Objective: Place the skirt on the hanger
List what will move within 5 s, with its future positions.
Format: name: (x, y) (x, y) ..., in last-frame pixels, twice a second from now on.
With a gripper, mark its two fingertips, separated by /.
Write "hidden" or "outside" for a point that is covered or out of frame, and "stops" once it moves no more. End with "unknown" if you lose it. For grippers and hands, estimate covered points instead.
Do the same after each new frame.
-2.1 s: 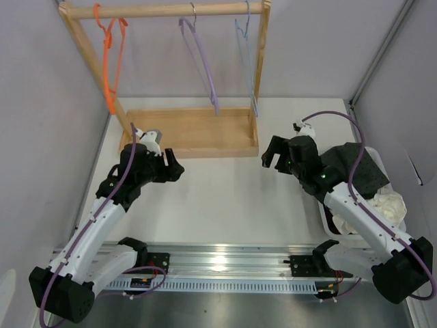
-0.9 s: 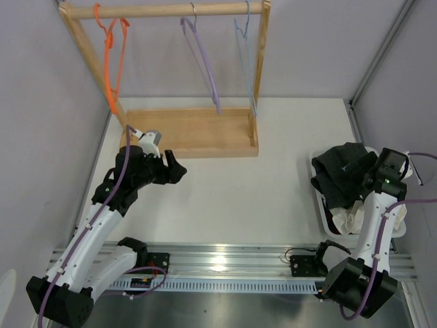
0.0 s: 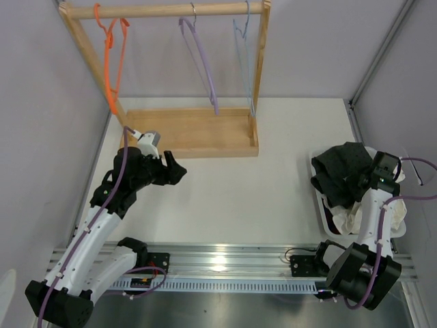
dark grey dotted skirt: (347, 173) (349, 171) (331, 149) (279, 137) (251, 172) (259, 187) (264, 195) (265, 194) (269, 193) (251, 169) (234, 145)
purple plastic hanger: (199, 59) (200, 59) (201, 59) (201, 59) (198, 60) (198, 60) (197, 60) (194, 59) (194, 58) (190, 58) (190, 57)
robot's left gripper: (170, 169)/(185, 170) (170, 169)/(186, 170) (171, 169)/(186, 171) (171, 170)/(186, 171) (178, 174)/(193, 173) (202, 186)/(214, 183) (216, 173)/(228, 170) (224, 173)/(234, 171) (237, 173)/(239, 172) (226, 150)/(226, 150) (184, 108)/(184, 108)
robot's right gripper: (347, 183)/(352, 192) (358, 165)/(358, 165) (336, 112)/(336, 112) (284, 93)/(284, 93) (264, 168)/(274, 173) (279, 179)/(294, 188) (287, 197)/(293, 201) (302, 186)/(302, 186) (300, 173)/(300, 173) (310, 148)/(310, 148) (299, 105)/(299, 105)

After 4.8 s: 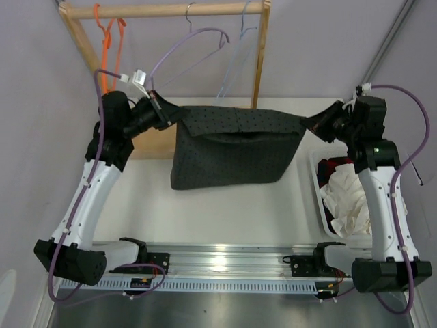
dark grey dotted skirt: (233, 146) (237, 144) (227, 180) (225, 187) (230, 175) (229, 167) (228, 160) (227, 154) (236, 177) (230, 181) (231, 189)
light blue wire hanger: (241, 57) (246, 57) (243, 59) (246, 61) (251, 57) stops
purple plastic hanger: (186, 58) (195, 55) (193, 59) (196, 59) (195, 60) (200, 60) stops
robot's left gripper: (188, 111)/(188, 111) (183, 130)/(183, 130) (179, 192)/(179, 192) (185, 195)/(185, 195) (187, 163)/(187, 163) (187, 153)/(187, 153) (186, 157)/(186, 157) (170, 147)/(170, 147) (174, 147)/(174, 147) (190, 150)/(190, 150) (187, 171)/(189, 169)
robot's right gripper: (304, 122)/(304, 122) (293, 118)/(293, 118) (279, 189)/(279, 189) (274, 198)/(274, 198) (277, 154)/(277, 154) (275, 146)/(276, 146) (276, 146)/(276, 146) (292, 130)/(292, 130) (292, 126)/(293, 127) (268, 147)/(268, 147) (275, 163)/(276, 164)

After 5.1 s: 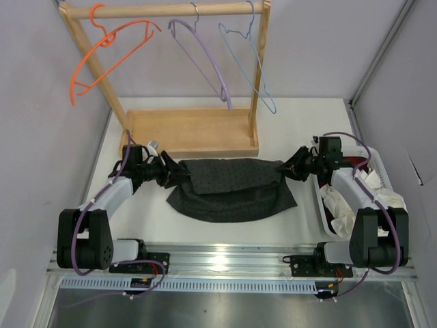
light blue wire hanger: (249, 59) (252, 58) (249, 59) (251, 58) (249, 59) (249, 57) (255, 58) (266, 81) (268, 140) (268, 168) (268, 168)
robot's left gripper: (185, 180)/(190, 173) (181, 176)/(189, 170) (179, 125)/(189, 122) (171, 132)/(183, 129) (172, 140)/(184, 137) (170, 139)/(183, 137) (171, 138)/(184, 137) (179, 135)/(190, 138) (215, 164)/(226, 169) (241, 156)/(256, 157) (257, 147)/(272, 147)
robot's right gripper: (276, 169)/(279, 172) (277, 168)/(287, 178) (288, 127)/(299, 133) (276, 84)/(288, 85) (248, 71)/(257, 69) (249, 70)/(249, 70) (249, 66)/(249, 66) (269, 95)/(269, 95) (268, 164)/(268, 164) (268, 177)/(268, 177) (267, 178)/(267, 178)

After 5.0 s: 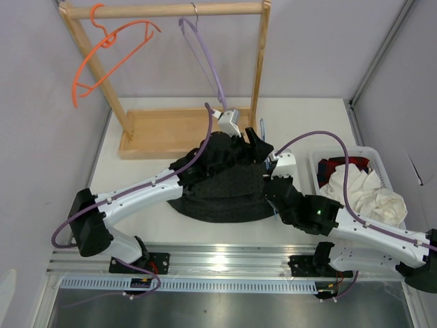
light blue wire hanger: (268, 168) (268, 168) (272, 167) (271, 166) (252, 168) (247, 190) (247, 194) (247, 195) (248, 191) (247, 190) (246, 180)
robot's left gripper: (256, 147)/(272, 147) (257, 145)/(273, 144) (264, 144)/(271, 144) (269, 143)/(270, 143) (249, 144)/(249, 144) (253, 171)/(254, 171) (254, 183)/(254, 183) (255, 178)/(255, 178) (256, 174)/(256, 174) (255, 173)/(256, 173) (252, 164)/(252, 164)
robot's right gripper: (267, 178)/(267, 178) (267, 179)/(267, 179) (267, 179)/(267, 179) (263, 178)/(270, 177) (275, 177)/(290, 177) (275, 187)/(283, 188) (269, 185)/(279, 187) (264, 187)/(277, 189) (267, 189)/(281, 190) (270, 186)/(274, 187) (282, 166)/(284, 166)

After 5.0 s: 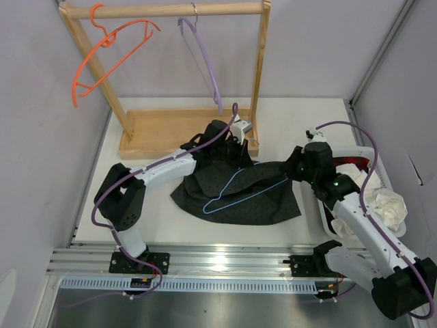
dark grey dotted skirt: (238, 192) (240, 187) (241, 176) (238, 162) (239, 160) (235, 173) (236, 178) (240, 180) (239, 182) (239, 187) (240, 195)
light blue wire hanger: (247, 180) (238, 174) (230, 166) (229, 154) (224, 149) (228, 164) (232, 170) (234, 171) stops
purple plastic hanger: (201, 58) (200, 59) (198, 60) (195, 60) (192, 63) (197, 60) stops
robot's left gripper: (252, 164)/(252, 164) (240, 157)/(240, 157) (230, 150)/(230, 150) (226, 141)/(226, 141) (224, 137)/(224, 137) (231, 150)/(231, 150) (234, 156)/(234, 156) (238, 156)/(238, 156) (237, 158)/(237, 158) (241, 157)/(241, 157) (245, 157)/(245, 157)
robot's right gripper: (281, 166)/(283, 167) (288, 169)/(290, 169) (291, 163)/(292, 164) (291, 149)/(292, 150) (297, 158)/(298, 159) (287, 167)/(289, 167) (262, 177)/(282, 179) (214, 207)/(230, 200) (208, 202)/(220, 197) (223, 195)/(224, 195) (218, 180)/(219, 180)

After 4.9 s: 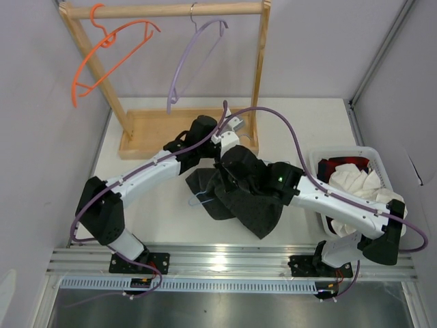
dark grey dotted skirt: (240, 195) (240, 195) (240, 192) (236, 191) (232, 193) (230, 195) (238, 188) (246, 182) (262, 165) (263, 165) (250, 163)
light blue wire hanger: (236, 174) (237, 167) (236, 158) (230, 155) (225, 156) (223, 159) (227, 159) (229, 160) (241, 144) (240, 145) (234, 145)
robot's left gripper: (244, 159)/(244, 159) (248, 150)/(248, 150) (237, 140)/(237, 140) (231, 137)/(231, 138) (228, 141)/(228, 142) (227, 143)/(227, 143) (225, 145)/(225, 145) (221, 151)/(221, 151) (229, 141)/(229, 141) (227, 142)/(227, 143) (214, 139)/(214, 139)
robot's right gripper: (219, 177)/(220, 176) (211, 209)/(212, 209) (221, 227)/(222, 227) (228, 209)/(246, 195) (262, 156)/(276, 154) (262, 169)/(272, 168) (272, 158)/(272, 158) (289, 145)/(289, 145) (283, 122)/(283, 122) (297, 116)/(297, 116) (310, 121)/(310, 121)

